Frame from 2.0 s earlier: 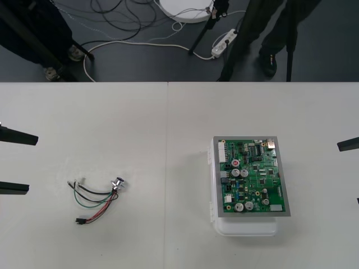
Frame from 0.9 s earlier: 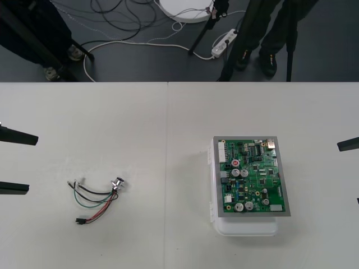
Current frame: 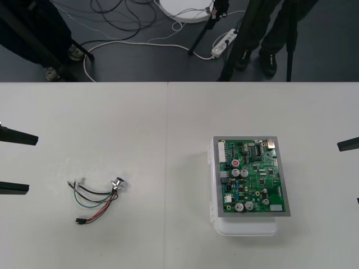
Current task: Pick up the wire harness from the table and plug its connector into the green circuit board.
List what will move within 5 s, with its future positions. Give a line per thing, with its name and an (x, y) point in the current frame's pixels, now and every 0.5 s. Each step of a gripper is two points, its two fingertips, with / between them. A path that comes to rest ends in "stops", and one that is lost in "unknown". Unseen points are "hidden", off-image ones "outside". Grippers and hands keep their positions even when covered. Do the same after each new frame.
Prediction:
robot's left gripper: (24, 188)/(33, 145) (24, 188)/(33, 145) (22, 192)/(32, 149) (19, 189)/(27, 148) (25, 183)/(42, 143) (35, 180)/(63, 152) (58, 158)/(81, 147) (70, 148)/(90, 151) (73, 152)/(89, 170) (74, 164)/(91, 176) (87, 173)/(105, 184)
robot's right gripper: (354, 196)/(338, 148) (354, 196)/(338, 148) (354, 196)/(338, 148) (354, 196)/(338, 148) (348, 198)/(331, 150) (335, 187)/(322, 139) (329, 206)/(316, 156) (310, 210)/(303, 166) (303, 208)/(300, 163) (302, 209)/(298, 166) (298, 202)/(294, 159)

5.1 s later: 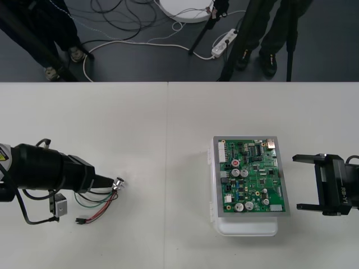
multicolored wire harness: (98, 200) (98, 200) (98, 200) (98, 200) (98, 200) (98, 200) (98, 200) (100, 203) (102, 206) (102, 202) (102, 188)
robot's left gripper: (90, 174)/(107, 185) (97, 175)/(114, 189) (105, 176)/(122, 191) (108, 180)/(125, 196) (108, 178)/(125, 194) (111, 177)/(128, 193) (111, 177)/(128, 193) (112, 179)/(126, 191) (117, 184)/(121, 188) (117, 184)/(122, 188) (112, 171)/(117, 173)

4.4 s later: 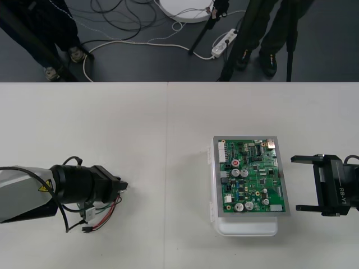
multicolored wire harness: (102, 205) (102, 191) (102, 176) (101, 166) (100, 158) (103, 148) (115, 133) (133, 113) (161, 106) (192, 96) (199, 95)
robot's left gripper: (117, 184)/(122, 188) (112, 175)/(117, 177) (112, 153)/(117, 154) (111, 143)/(116, 140) (104, 129)/(109, 124) (104, 127)/(109, 120) (118, 120)/(122, 111) (136, 109)/(138, 99) (155, 111)/(155, 101) (172, 105)/(170, 96) (175, 105)/(172, 96)
robot's right gripper: (296, 201)/(292, 159) (296, 201)/(292, 159) (296, 201)/(292, 159) (296, 201)/(292, 159) (296, 201)/(292, 159) (296, 201)/(292, 159) (297, 200)/(291, 159) (297, 200)/(292, 158) (297, 199)/(292, 158) (297, 198)/(290, 157) (305, 198)/(292, 154)

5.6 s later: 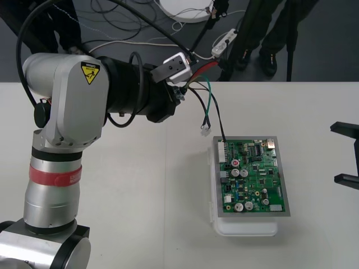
multicolored wire harness: (204, 94) (205, 93) (207, 92) (208, 91) (209, 91) (211, 92) (212, 92) stops
robot's left gripper: (174, 104)/(171, 96) (174, 103)/(170, 94) (179, 102)/(175, 94) (180, 102)/(176, 94) (180, 102)/(176, 93) (182, 103)/(178, 95) (182, 103)/(178, 95) (183, 104)/(179, 95) stops
robot's right gripper: (337, 170)/(334, 125) (335, 143)/(340, 110) (312, 118)/(319, 95) (295, 96)/(310, 81) (288, 77)/(311, 71) (265, 65)/(292, 65) (247, 59)/(277, 62) (232, 58)/(261, 63) (227, 57)/(256, 63) (221, 52)/(251, 59) (223, 51)/(253, 58)

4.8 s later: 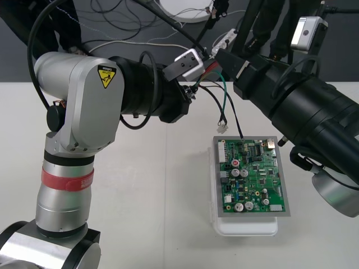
multicolored wire harness: (214, 92) (214, 92) (216, 92) (226, 92) (230, 90) (228, 98) (247, 98) (264, 101) (267, 117) (270, 133) (264, 134)
robot's left gripper: (185, 104)/(181, 96) (186, 104)/(182, 96) (186, 104)/(182, 96) (189, 110)/(180, 91) (193, 117)/(177, 85) (203, 121)/(188, 88) (193, 130)/(184, 94) (184, 130)/(177, 92) (179, 141)/(179, 95) (181, 144)/(181, 94) (184, 146)/(184, 95)
robot's right gripper: (220, 51)/(250, 58) (226, 52)/(252, 57) (240, 53)/(244, 54) (240, 53)/(244, 53) (241, 52)/(245, 52) (245, 57)/(249, 57) (272, 65)/(275, 63) (295, 72)/(296, 69) (307, 91)/(307, 86) (300, 118)/(300, 112) (295, 121)/(295, 115)

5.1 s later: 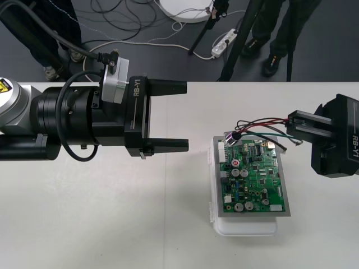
multicolored wire harness: (263, 133) (247, 143) (234, 133) (224, 138) (218, 139) (213, 141) (212, 139) stops
robot's left gripper: (185, 146)/(185, 95) (191, 157)/(192, 106) (204, 159)/(203, 110) (214, 159)/(210, 110) (217, 157)/(212, 108) (218, 156)/(213, 107) (218, 155)/(213, 106) (219, 155)/(214, 103) (219, 153)/(214, 101) (218, 131)/(216, 116) (217, 124)/(217, 123)
robot's right gripper: (290, 122)/(291, 116) (268, 132)/(269, 126) (253, 120)/(254, 114) (242, 126)/(243, 120) (233, 126)/(234, 120) (227, 131)/(228, 124) (225, 127)/(226, 121) (225, 126)/(226, 120) (225, 126)/(226, 119) (225, 125)/(226, 118) (225, 122)/(227, 116)

